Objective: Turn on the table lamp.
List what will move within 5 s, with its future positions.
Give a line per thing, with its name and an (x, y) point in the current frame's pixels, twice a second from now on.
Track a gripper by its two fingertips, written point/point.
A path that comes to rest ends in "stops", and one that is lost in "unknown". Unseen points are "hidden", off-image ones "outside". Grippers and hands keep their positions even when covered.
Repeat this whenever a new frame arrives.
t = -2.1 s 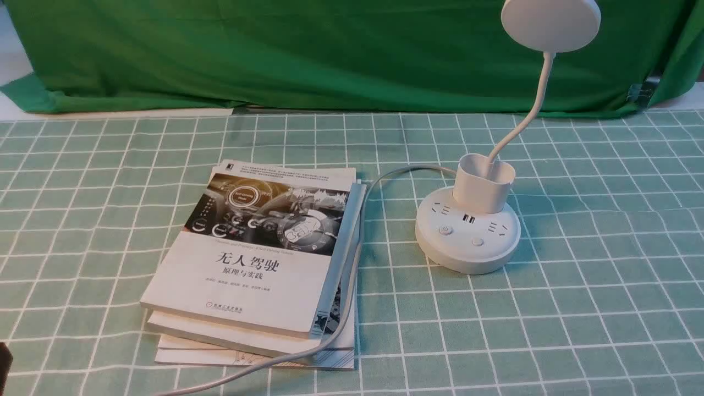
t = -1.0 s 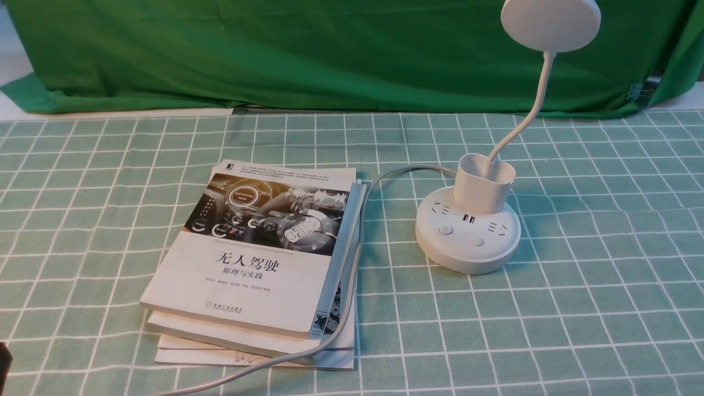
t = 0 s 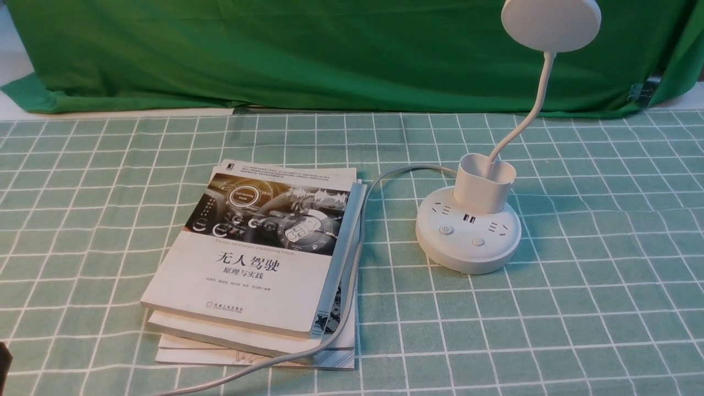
black robot gripper: outside outside (618, 218)/(624, 242) (508, 236)/(506, 247) (477, 238)/(475, 244) (465, 237)/(462, 242) (459, 237)/(457, 242) (456, 237)/(454, 243) (459, 241)/(457, 247) (463, 245)/(461, 252) (465, 246)/(463, 253)

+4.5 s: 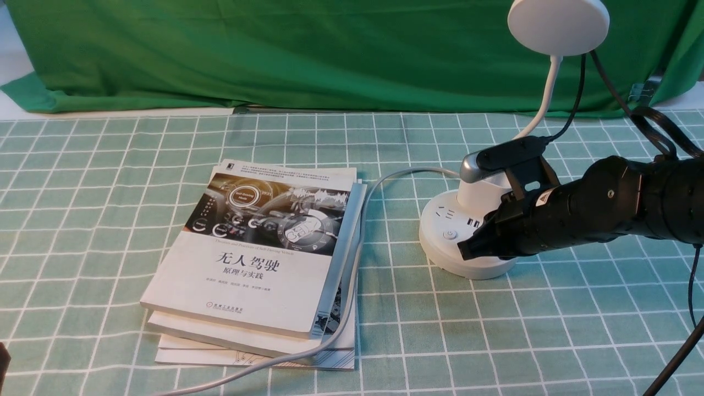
black robot gripper: (463, 245)/(461, 252) (465, 246)/(463, 253) (493, 231)/(493, 247) (601, 169)/(608, 223) outside outside outside outside outside outside outside

